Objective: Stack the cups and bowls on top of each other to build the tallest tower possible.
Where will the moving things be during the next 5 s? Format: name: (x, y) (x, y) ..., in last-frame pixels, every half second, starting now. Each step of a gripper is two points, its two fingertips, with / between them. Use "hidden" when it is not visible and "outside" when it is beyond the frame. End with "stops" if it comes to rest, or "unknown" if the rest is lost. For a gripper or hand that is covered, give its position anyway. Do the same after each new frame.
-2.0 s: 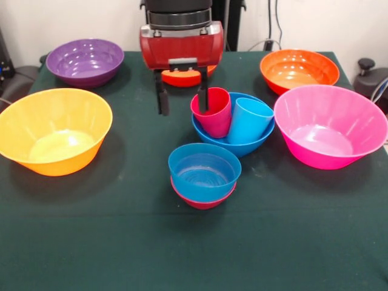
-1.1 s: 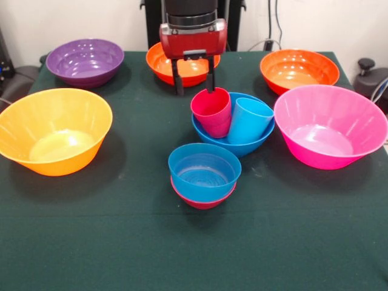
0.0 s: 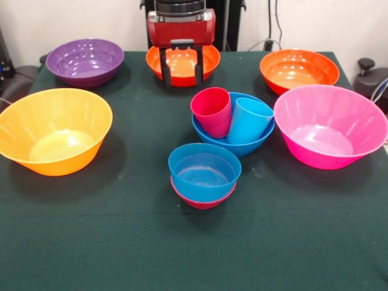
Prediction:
large blue bowl: (233, 124) (233, 124) (233, 124) (233, 124) (234, 124) (233, 123) (227, 118) (226, 116) (230, 115) (233, 114) (234, 114)
pink cup: (213, 112) (213, 112) (213, 112) (213, 112) (213, 112) (210, 112) (203, 113) (203, 110) (206, 109) (209, 110) (211, 110)
light blue cup: (249, 121) (249, 121) (249, 121) (249, 121) (249, 121) (247, 120) (238, 117) (226, 125) (233, 123) (241, 119) (245, 114)
gripper: (198, 83)/(174, 84) (205, 90)/(181, 91) (208, 114)/(184, 115) (209, 129)/(186, 130) (205, 129)/(182, 130) (191, 133)/(169, 133) (186, 139)/(165, 140) (189, 140)/(168, 140) (194, 139)/(173, 140) (203, 136)/(181, 137) (207, 132)/(185, 133)

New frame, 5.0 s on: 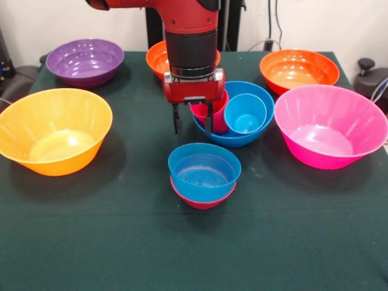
large blue bowl: (234, 114) (234, 115) (235, 116) (236, 113) (239, 110) (243, 111) (245, 115) (250, 116) (254, 116) (252, 116) (230, 105)
pink cup: (211, 110) (211, 110) (212, 108) (214, 104) (219, 100) (232, 98) (249, 98) (255, 98) (259, 98) (255, 97) (230, 88)
light blue cup: (245, 114) (243, 115) (239, 120) (238, 116) (238, 109) (240, 106) (242, 114) (247, 115) (250, 116) (249, 115) (238, 103)
large pink bowl: (330, 126) (330, 126) (331, 126) (331, 126) (332, 126) (337, 127) (340, 128) (347, 128) (351, 129) stops
gripper: (207, 132)/(185, 134) (205, 132)/(183, 133) (199, 131)/(177, 132) (200, 128)/(179, 129) (204, 123)/(184, 124) (218, 116)/(197, 118) (227, 113)/(207, 115) (227, 115)/(212, 116) (220, 116)/(219, 116) (218, 116)/(218, 116) (190, 101)/(190, 101)

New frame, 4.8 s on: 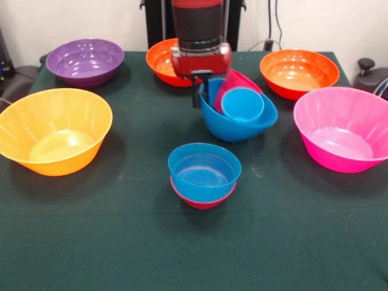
large blue bowl: (237, 110) (212, 93) (234, 78) (265, 75) (289, 80) (298, 100) (284, 130) (265, 144) (251, 144) (246, 142) (235, 142)
pink cup: (237, 93) (212, 76) (238, 61) (267, 55) (291, 58) (301, 77) (287, 108) (266, 122) (252, 122) (246, 120) (233, 121)
light blue cup: (242, 107) (229, 93) (251, 82) (284, 78) (312, 82) (325, 101) (308, 135) (284, 152) (269, 153) (264, 151) (254, 150)
gripper: (207, 109)/(207, 109) (177, 91)/(177, 91) (195, 75)/(195, 75) (222, 71)/(222, 71) (246, 76)/(246, 76) (257, 97)/(257, 97) (238, 129)/(238, 129) (217, 150)/(217, 150) (202, 149)/(202, 149) (199, 147)/(199, 147) (191, 150)/(191, 150)

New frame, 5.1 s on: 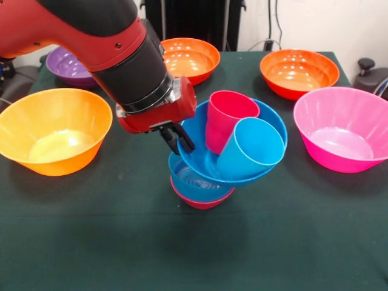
large blue bowl: (232, 142) (223, 151) (218, 153) (211, 155) (206, 158) (204, 160) (198, 160) (189, 159) (190, 157) (201, 166) (206, 163)
pink cup: (230, 122) (222, 132) (215, 135) (207, 138) (202, 141) (200, 142) (195, 142) (187, 140) (188, 137) (209, 145) (218, 143)
light blue cup: (252, 149) (242, 158) (238, 157) (231, 159) (225, 163) (222, 166) (216, 167) (206, 166) (209, 163) (214, 183) (218, 179)
small translucent blue bowl: (204, 172) (204, 172) (203, 173) (203, 174) (201, 176) (200, 177) (197, 177) (193, 176) (192, 173) hidden (205, 179)
small pink bowl: (203, 184) (203, 184) (202, 185) (201, 186) (200, 187) (200, 187) (198, 188) (196, 188) (197, 188) (203, 193) (204, 192)
gripper: (188, 151)/(188, 151) (181, 161)/(181, 161) (175, 167)/(175, 167) (170, 168)/(170, 168) (164, 171)/(164, 171) (161, 172)/(161, 172) (157, 172)/(157, 172) (144, 168)/(144, 168) (153, 157)/(134, 163) (167, 152)/(143, 159) (184, 147)/(161, 156)

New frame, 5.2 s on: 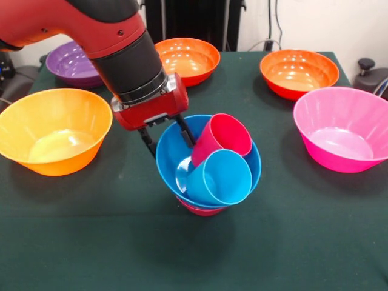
large blue bowl: (209, 161) (209, 161) (210, 158) (210, 158) (210, 158) (211, 158) (217, 160) stops
pink cup: (221, 142) (223, 142) (232, 141) (233, 142) (232, 142) (231, 142) (229, 142) stops
light blue cup: (220, 178) (218, 178) (210, 175) (202, 170) (201, 170) (204, 172) (225, 171) stops
small pink bowl: (205, 191) (206, 190) (210, 188) (212, 187) (212, 187) (212, 188) (210, 189) stops
gripper: (189, 147)/(165, 155) (191, 147)/(167, 155) (195, 156)/(172, 164) (201, 166)/(179, 174) (200, 166)/(178, 174) (197, 162)/(174, 170) (197, 151)/(170, 160) (205, 128)/(175, 139) (210, 119)/(178, 130) (202, 108)/(169, 119) (196, 121)/(162, 132)

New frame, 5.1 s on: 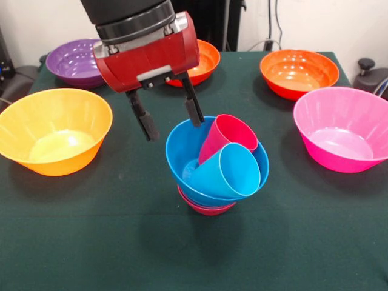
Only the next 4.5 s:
gripper: (196, 124)/(162, 135) (197, 132)/(165, 142) (190, 136)/(158, 146) (191, 148)/(161, 158) (194, 161)/(166, 170) (196, 169)/(169, 178) (195, 174)/(168, 183) (188, 174)/(161, 183) (173, 163)/(143, 171) (151, 141)/(118, 149)

